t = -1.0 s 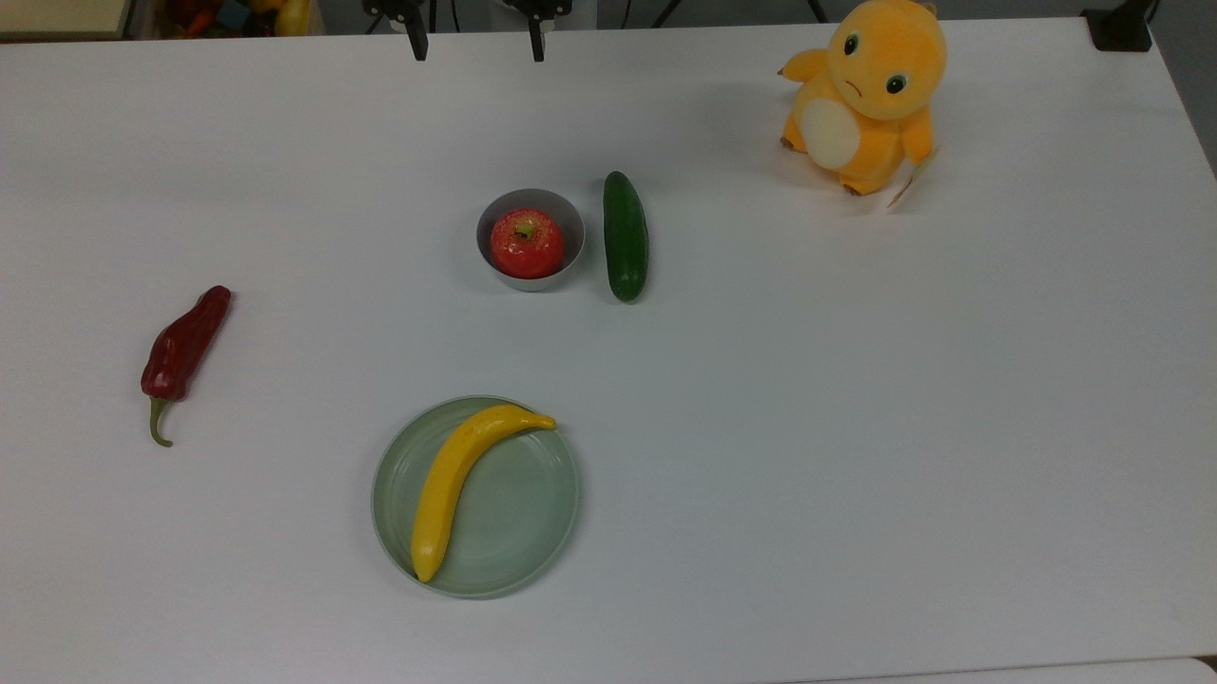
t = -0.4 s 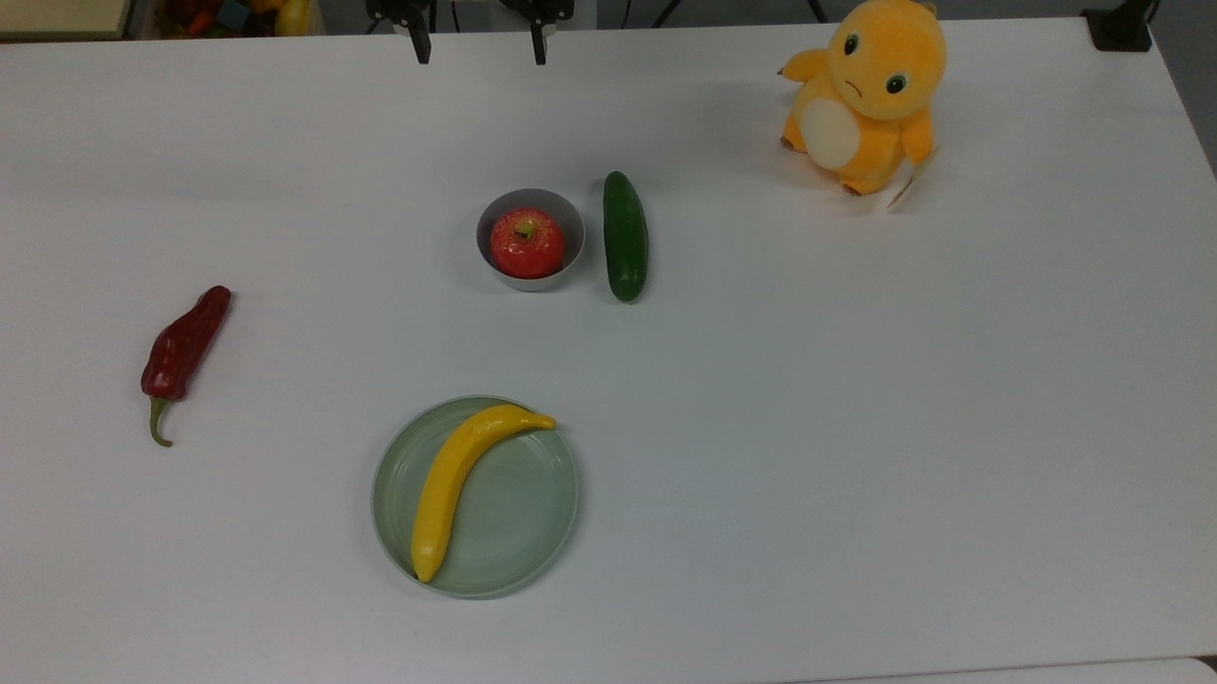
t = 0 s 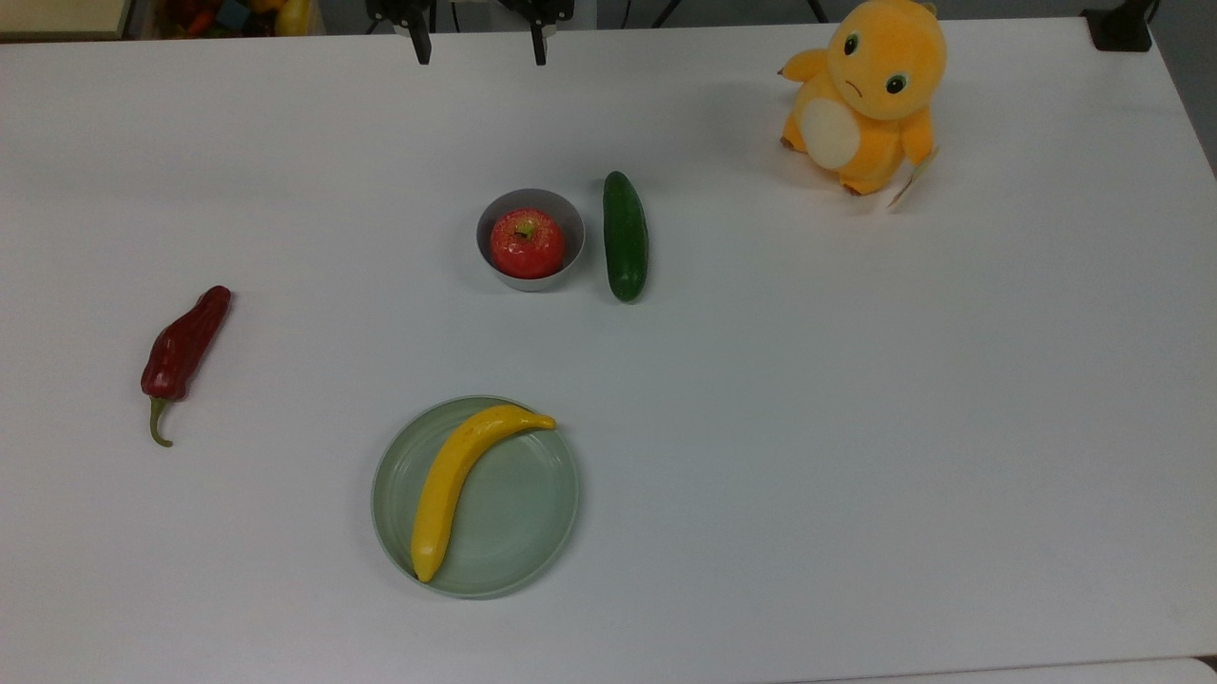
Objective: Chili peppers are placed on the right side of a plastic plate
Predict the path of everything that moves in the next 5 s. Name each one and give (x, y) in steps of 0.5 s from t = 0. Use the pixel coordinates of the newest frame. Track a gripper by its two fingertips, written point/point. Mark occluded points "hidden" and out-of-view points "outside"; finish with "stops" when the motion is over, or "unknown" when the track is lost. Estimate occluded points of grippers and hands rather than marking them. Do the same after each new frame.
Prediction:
red chili pepper: (183, 353) (183, 353) (183, 353) (183, 353) (183, 353) (183, 353) (183, 353) (174, 359) (264, 414) (287, 470) (322, 494)
gripper: (429, 57)/(535, 57) (404, 87)/(509, 86) (229, 159)/(335, 169) (147, 234)/(242, 256) (127, 272)/(210, 299) (143, 313)/(220, 341) (164, 337)/(213, 354) (167, 344)/(198, 354) (253, 397)/(289, 396) (272, 463)/(308, 460) (308, 487)/(343, 483)

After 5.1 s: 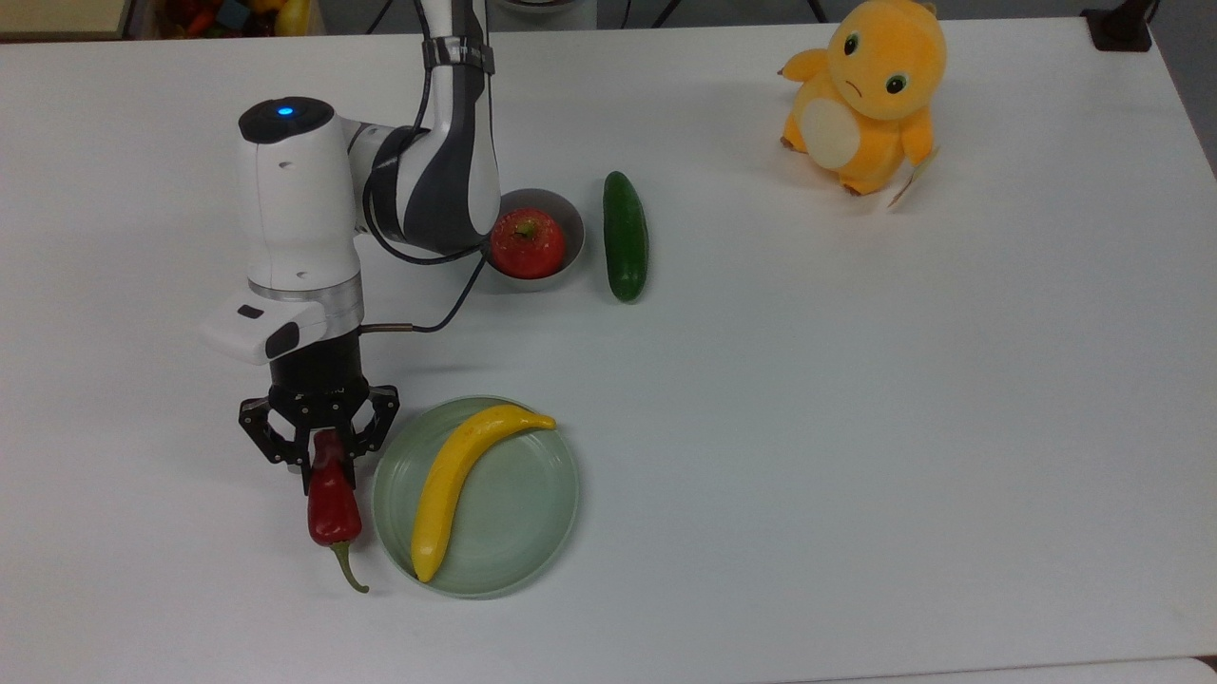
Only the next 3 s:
gripper: (311, 490)/(347, 486) (271, 485)/(363, 475) (207, 434)/(315, 430) (258, 205)/(360, 208) (363, 14)/(463, 17) outside (437, 21)/(545, 26)

